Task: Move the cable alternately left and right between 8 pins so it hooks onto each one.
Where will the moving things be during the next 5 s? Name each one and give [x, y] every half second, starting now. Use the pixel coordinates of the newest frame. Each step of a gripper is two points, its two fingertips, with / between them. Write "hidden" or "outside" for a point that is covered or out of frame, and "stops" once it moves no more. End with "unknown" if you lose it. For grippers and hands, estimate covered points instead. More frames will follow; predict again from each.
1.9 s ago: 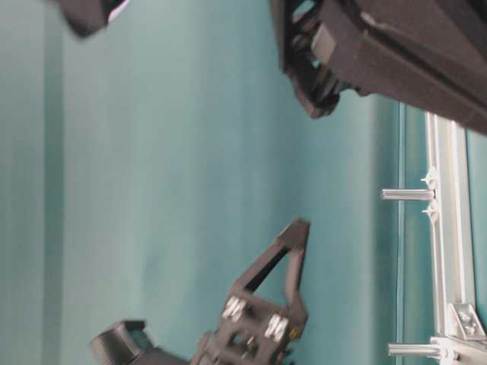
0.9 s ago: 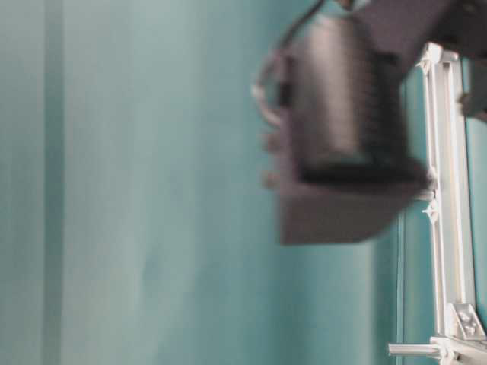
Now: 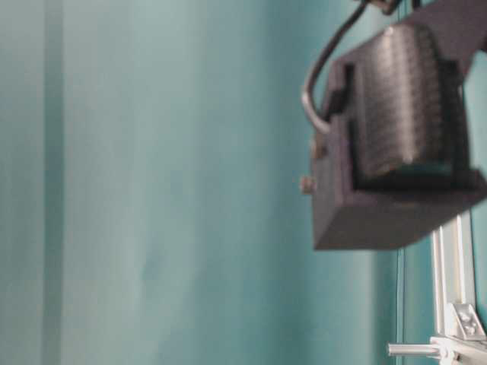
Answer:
white flat cable: hidden hidden hidden [476, 83] [475, 157] [485, 214] hidden hidden hidden hidden [477, 326]
right gripper: outside outside outside [475, 111]/[468, 119] [468, 160]/[460, 167] outside outside outside outside outside [475, 339]/[471, 345]

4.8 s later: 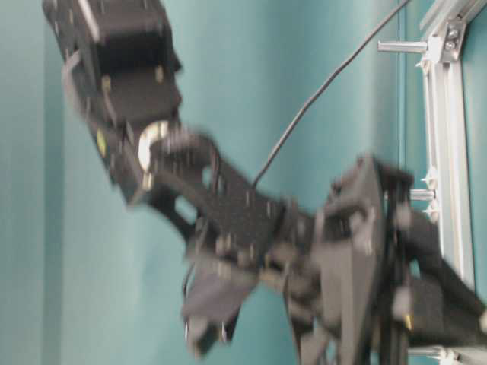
white flat cable: [484, 321] [466, 334] [450, 344] hidden [421, 355] [410, 335] [415, 322] [424, 312] [433, 318] [433, 260] [415, 205]
right gripper: [485, 333]/[482, 341] [457, 347]/[452, 353] [434, 359]/[428, 363] outside outside [396, 332]/[389, 338] [404, 308]/[398, 313] [419, 294]/[412, 299] [427, 307]/[420, 314] [427, 176]/[421, 182] [404, 63]/[398, 68]

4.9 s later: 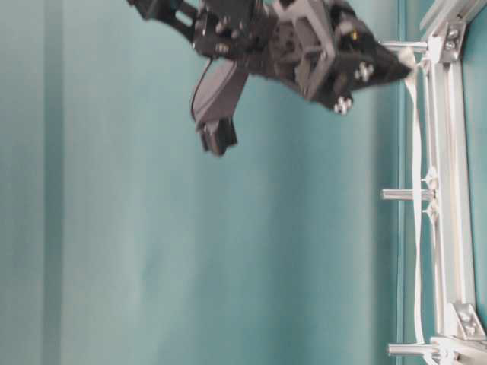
white flat cable: [418, 207] [403, 195] [404, 204] [413, 204] [422, 192] [423, 192] stops
right gripper: [412, 70]/[406, 75] [368, 33]/[363, 39] [350, 24]/[345, 30] [370, 20]/[364, 26] [402, 11]/[397, 18] [421, 11]/[416, 18] [437, 12]/[431, 20] [443, 8]/[437, 17] [441, 2]/[436, 15] [379, 9]/[382, 32] outside

